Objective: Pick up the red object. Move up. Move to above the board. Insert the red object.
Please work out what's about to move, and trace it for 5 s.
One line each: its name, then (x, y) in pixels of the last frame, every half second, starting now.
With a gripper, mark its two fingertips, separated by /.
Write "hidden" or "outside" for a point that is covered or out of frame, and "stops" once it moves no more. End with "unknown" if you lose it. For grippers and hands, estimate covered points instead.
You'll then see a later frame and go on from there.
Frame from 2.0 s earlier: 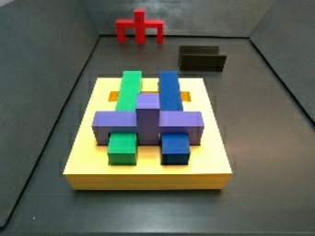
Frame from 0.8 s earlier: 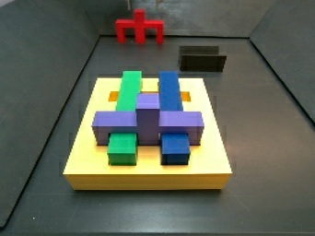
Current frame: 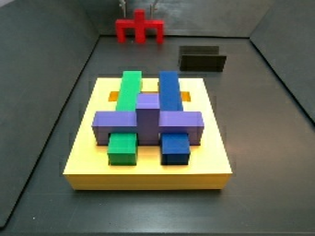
red three-pronged block: (140, 27) (138, 26) (137, 26) (139, 27) (139, 16) (139, 6) hidden hidden hidden hidden (147, 2)
robot gripper: (125, 17)/(151, 18) (132, 17)/(145, 18) (131, 17)/(144, 17) (132, 17)/(145, 18) outside outside outside outside outside outside outside

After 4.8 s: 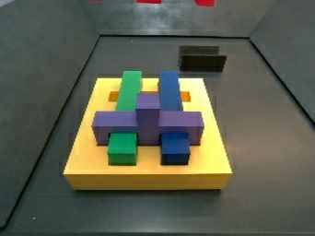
red three-pronged block: (149, 0) (144, 5) (146, 25) (154, 46) (155, 55) (154, 58) (155, 58) (154, 59) (152, 60) (154, 58) (154, 57)
robot gripper: outside outside (133, 8)/(159, 7) (140, 32)/(166, 31) (143, 42)/(168, 42) (142, 45)/(166, 45) (143, 46)/(168, 45) (142, 47)/(167, 46) (140, 47)/(165, 47) (142, 45)/(167, 45) (142, 44)/(167, 44)

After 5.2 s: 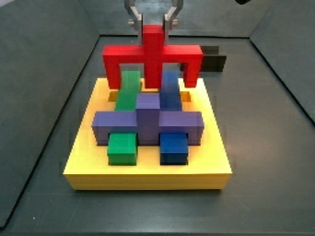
red three-pronged block: (153, 58) (152, 59) (153, 59) (155, 59) (154, 58) (147, 58) (149, 63) (150, 68) (152, 73) (152, 78) (151, 82)
robot gripper: (141, 45)/(166, 45) (139, 46)/(164, 46) (140, 46)/(165, 46) (143, 46)/(168, 46) (141, 45)/(166, 45) (135, 46)/(160, 46) (137, 51)/(162, 51) (139, 56)/(163, 56) (141, 60)/(164, 61) (141, 65)/(164, 66) (141, 70)/(163, 70)

